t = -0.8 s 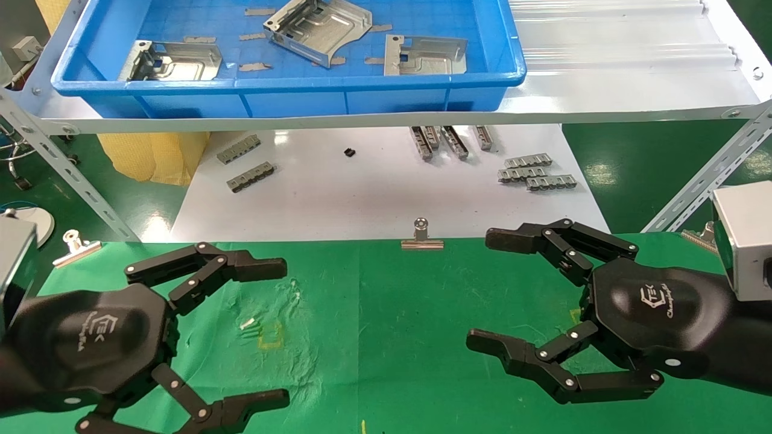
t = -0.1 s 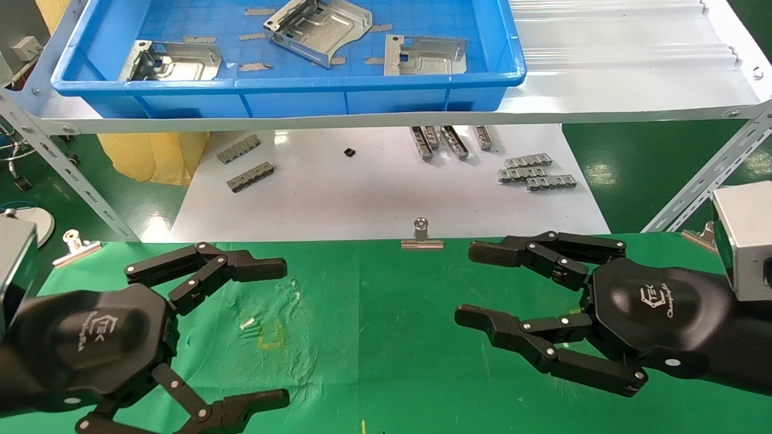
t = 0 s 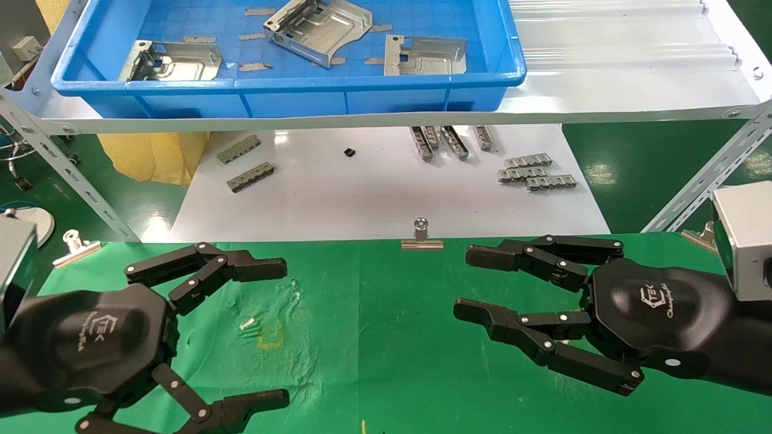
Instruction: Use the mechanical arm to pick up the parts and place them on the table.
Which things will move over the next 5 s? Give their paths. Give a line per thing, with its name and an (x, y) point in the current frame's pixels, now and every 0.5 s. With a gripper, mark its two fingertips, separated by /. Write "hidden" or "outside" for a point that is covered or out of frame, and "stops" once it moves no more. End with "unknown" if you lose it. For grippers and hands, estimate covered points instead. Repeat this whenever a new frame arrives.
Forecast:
stamped silver metal plate: (318, 29) (318, 29) (318, 29) (318, 29) (318, 29) (318, 29) (318, 29) (327, 8) (355, 26) (330, 149) (277, 312)
robot's left gripper: (285, 381)/(282, 274) (285, 381)/(282, 274) (302, 317)/(292, 224) (321, 41)/outside (325, 3)/outside (323, 11)/outside (316, 16)/(291, 2) outside outside (331, 89)/(328, 79) (288, 261)/(288, 253)
robot's right gripper: (464, 308)/(471, 247) (460, 286)/(463, 264) (460, 277)/(460, 272) (460, 279)/(461, 270) (461, 296)/(466, 256) (468, 320)/(478, 239) (476, 333)/(486, 233) stops

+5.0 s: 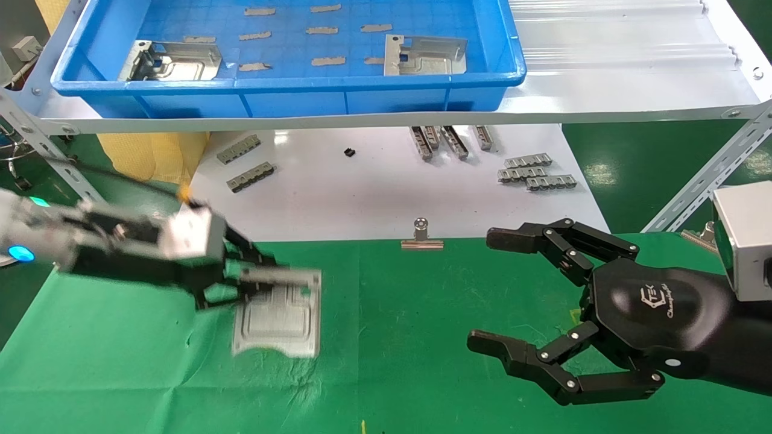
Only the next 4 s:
stamped silver metal plate: (277, 312) (274, 325) stops
robot's left gripper: (288, 261)/(288, 253) (282, 293)/(283, 284) (286, 303)/(286, 283) (283, 305)/(278, 265) (288, 298)/(279, 245) (291, 291)/(278, 232) (289, 304)/(277, 233) (286, 364)/(281, 265) (284, 394)/(283, 281)

